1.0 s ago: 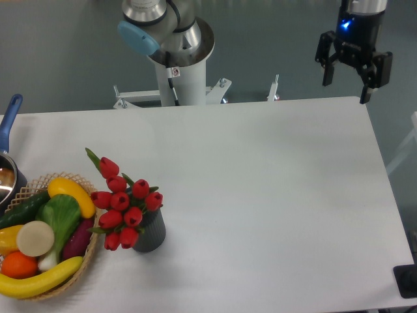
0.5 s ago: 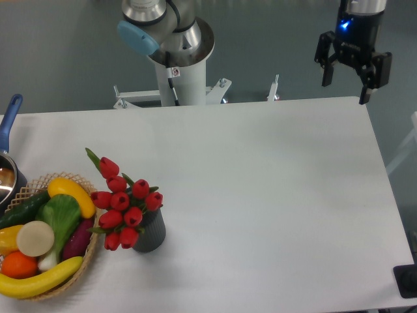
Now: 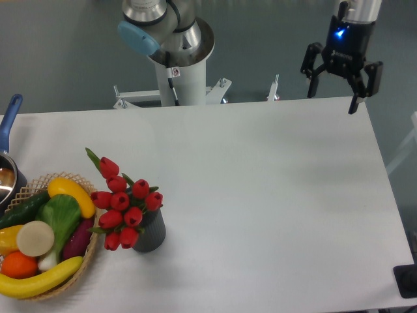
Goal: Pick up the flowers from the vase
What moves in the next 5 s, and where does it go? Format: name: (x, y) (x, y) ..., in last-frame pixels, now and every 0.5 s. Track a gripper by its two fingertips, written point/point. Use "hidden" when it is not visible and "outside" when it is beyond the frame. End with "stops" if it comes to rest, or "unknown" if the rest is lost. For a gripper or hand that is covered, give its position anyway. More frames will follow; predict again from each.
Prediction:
gripper: (350, 111)/(311, 97) (325, 130)/(285, 116) (274, 154)/(238, 136) (240, 173)/(205, 151) (207, 189)/(174, 162) (185, 196)/(155, 167) (161, 206)/(135, 175) (160, 211)/(134, 180) (154, 215)/(129, 184) (144, 219)/(121, 187) (138, 220)/(120, 195)

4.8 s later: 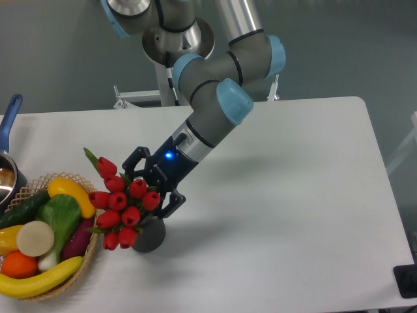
red tulip bouquet: (123, 206) (118, 206) (116, 204) (114, 199) (112, 190) (116, 180) (128, 170) (142, 164) (154, 158) (187, 155) (230, 153)
gripper: (140, 220)/(120, 192) (134, 217)/(121, 198) (131, 213)/(121, 200) (130, 210)/(121, 197) (124, 202)/(112, 188) (127, 194)/(115, 180) (137, 186)/(124, 172) (151, 185)/(136, 170) (158, 178)/(143, 164) (178, 174)/(162, 160) (249, 174)/(230, 162)

